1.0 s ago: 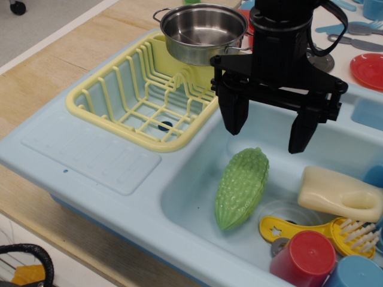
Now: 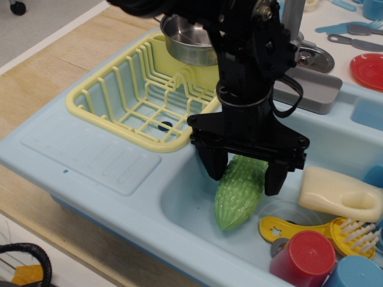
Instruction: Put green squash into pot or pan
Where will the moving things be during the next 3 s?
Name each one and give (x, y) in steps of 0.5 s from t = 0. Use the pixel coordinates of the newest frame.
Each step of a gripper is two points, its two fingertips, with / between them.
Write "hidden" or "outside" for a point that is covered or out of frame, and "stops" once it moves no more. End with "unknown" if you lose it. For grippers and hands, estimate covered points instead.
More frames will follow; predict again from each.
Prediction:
green bumpy squash: (242, 188) (244, 189) (238, 193) (221, 116) (191, 15) (201, 14) (207, 13)
black robot gripper: (216, 179)/(271, 194) (229, 171)/(271, 180) (226, 172)/(266, 184) (211, 94)/(253, 110) (181, 0)/(221, 9) outside outside

